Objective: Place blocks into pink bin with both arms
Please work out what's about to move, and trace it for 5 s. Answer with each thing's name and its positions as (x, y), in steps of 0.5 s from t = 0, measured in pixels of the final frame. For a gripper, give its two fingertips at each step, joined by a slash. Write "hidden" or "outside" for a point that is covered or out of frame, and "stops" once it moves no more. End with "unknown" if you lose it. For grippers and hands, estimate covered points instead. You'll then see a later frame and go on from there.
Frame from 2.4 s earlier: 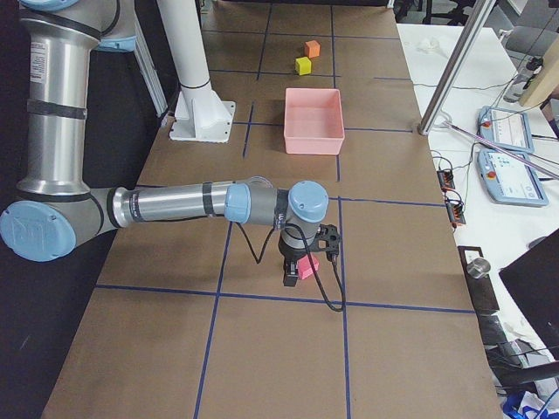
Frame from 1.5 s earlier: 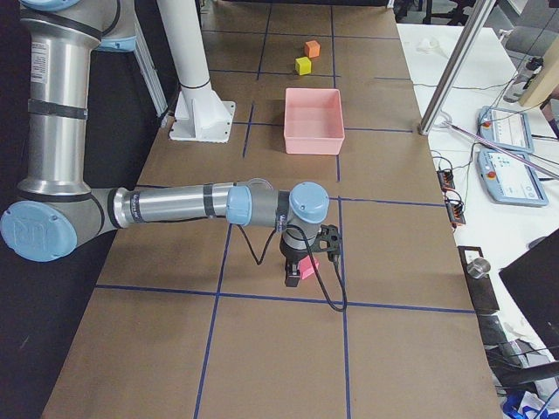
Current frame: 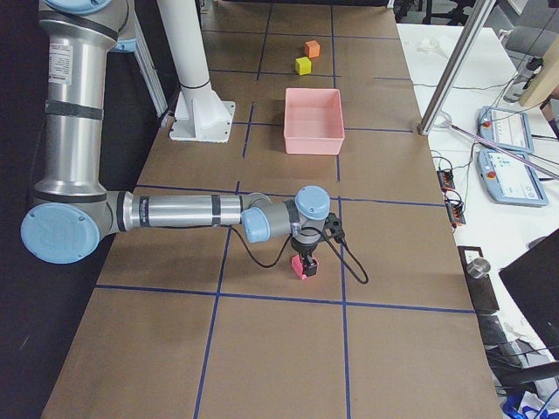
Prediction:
red block: (304, 266) (304, 266) (304, 265) (304, 261) (314, 227) (327, 175) (329, 129) (324, 107) (323, 114) (326, 126) (326, 127)
robot's left gripper: outside outside outside outside outside/(315, 1) (319, 17)/(316, 22) (318, 34)/(317, 40) (311, 45)/(315, 51) (307, 52)/(314, 59) (303, 56)/(310, 64) (302, 57)/(309, 64)
robot's right gripper: (295, 247)/(305, 272) (298, 251)/(311, 273) (299, 252)/(312, 273) (298, 255)/(307, 269) (306, 219)/(313, 233) (325, 165)/(328, 180) (326, 120)/(326, 133) (322, 101)/(320, 113) (319, 103)/(316, 118) (321, 103)/(317, 120) (325, 103)/(321, 120)

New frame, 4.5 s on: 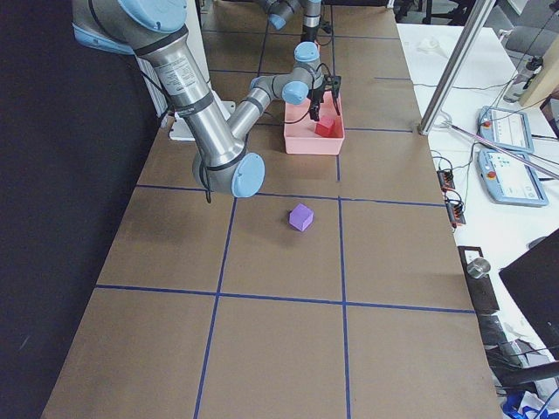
purple block: (301, 217) (301, 217) (301, 217) (301, 217) (301, 217) (301, 217) (302, 217) (302, 216) (307, 179) (312, 140) (314, 113)
yellow block: hidden hidden (303, 65) (305, 67) (312, 70) (320, 74) (322, 87) (320, 105) stops
robot's left gripper: (303, 56)/(310, 64) (302, 57)/(308, 65) (300, 60)/(306, 67) (303, 63)/(306, 67) (319, 56)/(322, 59) (325, 62)/(329, 63) (317, 81)/(321, 83) (315, 78)/(321, 80) (314, 70)/(318, 74) (320, 54)/(319, 60) (322, 41)/(318, 49)
robot's right gripper: (321, 103)/(317, 120) (326, 103)/(322, 120) (339, 119)/(334, 137) (331, 165)/(328, 183) (314, 199)/(306, 216) (308, 205)/(297, 222) (305, 206)/(295, 222) (305, 206)/(297, 219) (311, 190)/(305, 200) (327, 131)/(322, 142) (312, 105)/(306, 115)

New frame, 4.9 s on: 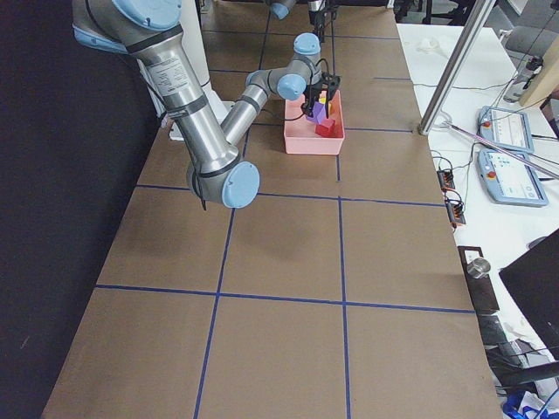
purple block: (315, 112) (310, 115) (306, 119) stops
orange block: hidden hidden hidden (312, 49) (312, 49) (312, 49) (319, 53) (326, 58) (325, 69) (318, 86) (312, 103)
robot's left gripper: (321, 44)/(318, 52) (317, 33)/(316, 41) (310, 32)/(315, 40) (308, 33)/(314, 41) (309, 36)/(314, 44) (307, 41)/(313, 49) (308, 48)/(312, 53) (323, 54)/(326, 58) (319, 68)/(322, 69) (305, 89)/(309, 91) (306, 83)/(311, 85)
robot's right gripper: (317, 107)/(311, 117) (307, 105)/(301, 116) (326, 115)/(318, 131) (343, 144)/(338, 163) (344, 166)/(341, 189) (342, 168)/(339, 191) (341, 166)/(337, 190) (336, 168)/(332, 192) (333, 171)/(329, 195) stops

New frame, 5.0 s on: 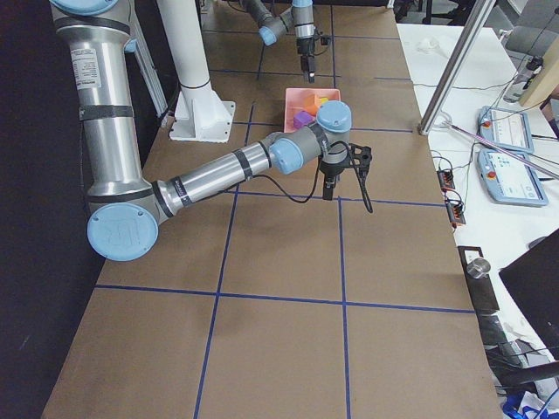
robot's left gripper: (307, 82)/(312, 83) (314, 57)/(319, 57) (315, 33)/(315, 36) (317, 8)/(314, 13) outside outside outside outside stops
robot's right gripper: (333, 174)/(329, 198) (337, 177)/(333, 202) (342, 196)/(340, 223) (339, 225)/(339, 255) (328, 244)/(332, 276) (323, 248)/(327, 280) (318, 249)/(322, 281) (311, 254)/(314, 286) (300, 261)/(301, 293) (295, 262)/(296, 295) (294, 262)/(295, 295)

